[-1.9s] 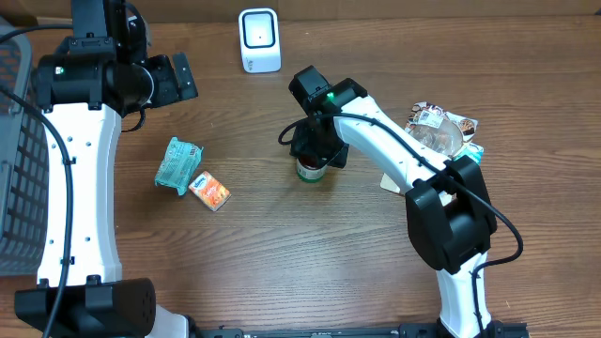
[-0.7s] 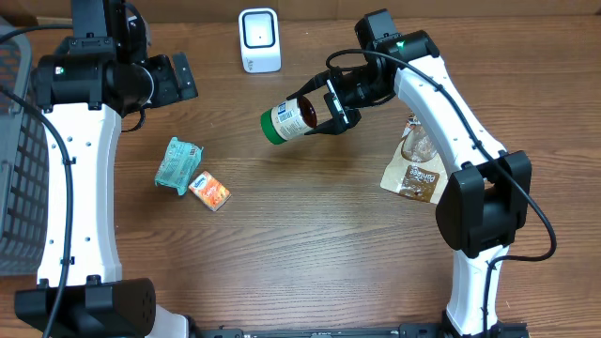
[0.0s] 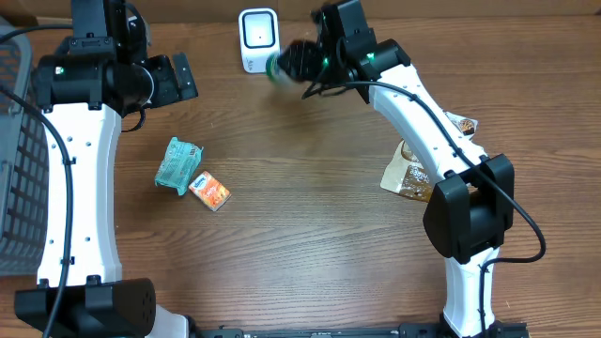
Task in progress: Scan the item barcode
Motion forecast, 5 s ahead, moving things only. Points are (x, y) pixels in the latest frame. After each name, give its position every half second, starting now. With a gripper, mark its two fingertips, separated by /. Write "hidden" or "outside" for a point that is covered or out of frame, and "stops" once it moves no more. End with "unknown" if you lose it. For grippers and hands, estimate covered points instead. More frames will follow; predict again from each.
jar with green lid: (286, 64) hidden (271, 4) (263, 6) (271, 38) (305, 106) (357, 118) (409, 130) stops
beige and brown snack pouch: (429, 152) (429, 152) (429, 152) (429, 152) (429, 152) (432, 153) (437, 156) (443, 160) stops
robot's right gripper: (286, 57)/(310, 58) outside (269, 12)/(294, 8) (264, 11)/(289, 6) (264, 28)/(290, 19) (301, 124)/(325, 117) (393, 114)/(418, 117) (379, 102)/(421, 112) (264, 130)/(298, 127) (210, 180)/(220, 176) (229, 211)/(233, 210)

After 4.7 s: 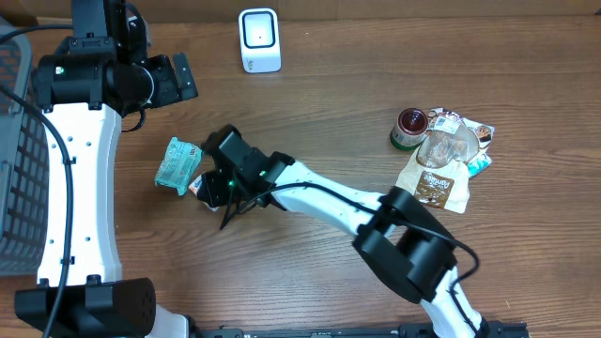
small orange tissue pack: (209, 191) (211, 196) (213, 201) hidden (284, 175) (297, 183) (315, 192) (310, 192) (306, 191) stops
robot's right gripper: (205, 194)/(210, 193) (254, 198)/(260, 196) (202, 192)/(213, 188) (226, 201)/(239, 196) (266, 188)/(278, 180) (253, 162)/(269, 159) (291, 189)/(307, 182) (349, 172)/(349, 172) (310, 173)/(310, 173) (312, 159)/(333, 158) (314, 196)/(327, 194)

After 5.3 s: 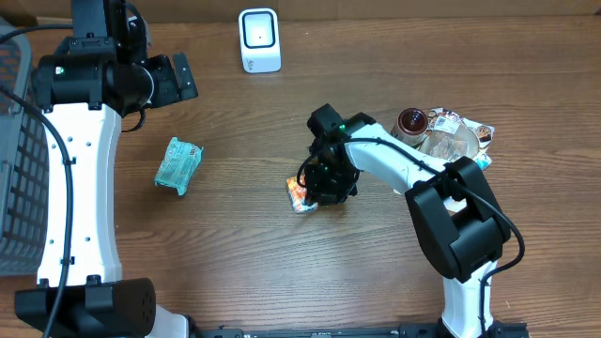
small orange tissue pack: (302, 193) (289, 172) (293, 94) (294, 64) (284, 4) hidden hidden hidden hidden hidden (385, 177)
robot's right gripper: (312, 204)/(321, 203) (300, 180)/(300, 180) (303, 115)/(303, 115) (297, 126)/(297, 126) (300, 6)/(300, 6) (273, 7)/(274, 7) (269, 31)/(270, 30) (272, 37)/(272, 37) (316, 76)/(316, 76) (379, 167)/(380, 167) (353, 158)/(382, 155)

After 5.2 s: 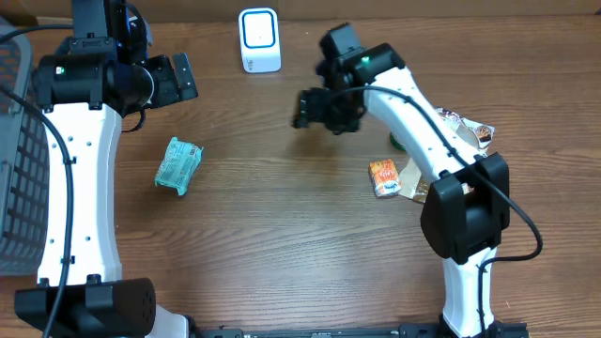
teal wipes packet: (178, 165) (178, 165) (178, 165) (181, 166) (201, 171) (239, 163) hidden hidden hidden (254, 154) (256, 152)
robot's right gripper: (295, 126)/(326, 126) (178, 160)/(208, 156) (177, 167)/(200, 161) (183, 176)/(202, 168) (226, 175)/(243, 163) (241, 152)/(258, 147) (220, 191)/(221, 191) (263, 187)/(264, 187) (226, 178)/(226, 178) (267, 175)/(267, 175) (291, 117)/(307, 116)

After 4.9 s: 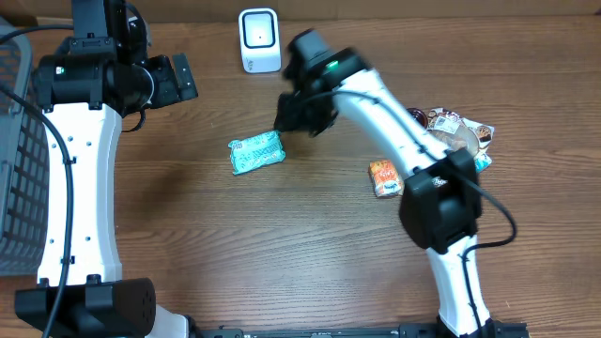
teal wipes packet: (256, 152) (256, 152) (244, 157) (270, 130) (274, 70) (296, 3) (286, 4) (276, 5) (272, 6) hidden (413, 33)
robot's right gripper: (282, 128)/(298, 127) (279, 142)/(293, 140) (259, 160)/(263, 160) (286, 134)/(287, 134) (297, 101)/(297, 101) (319, 11)/(319, 10) outside (285, 7)/(285, 7) (285, 8)/(285, 8) (293, 12)/(293, 12) (440, 55)/(441, 55)

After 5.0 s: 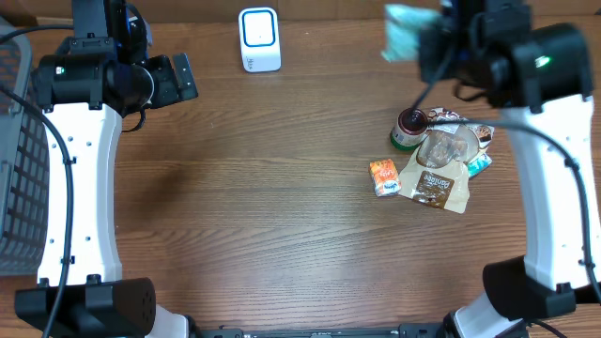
teal wipes packet: (413, 33) (432, 97) (452, 161) stops
robot's left gripper: (141, 98)/(193, 83) (141, 99)/(193, 83) (141, 98)/(193, 83) (141, 98)/(193, 83) (141, 98)/(193, 83) (141, 98)/(193, 83) (141, 98)/(193, 83) (141, 99)/(193, 83) (141, 99)/(193, 83) (141, 99)/(193, 83) (127, 102)/(183, 86)
robot's right gripper: (440, 55)/(441, 55) (502, 120)/(502, 120) (463, 147)/(488, 148) (447, 126)/(480, 128) (443, 135)/(502, 128) (467, 123)/(536, 113) (446, 155)/(507, 145) (421, 187)/(474, 176) (416, 195)/(466, 184) stops

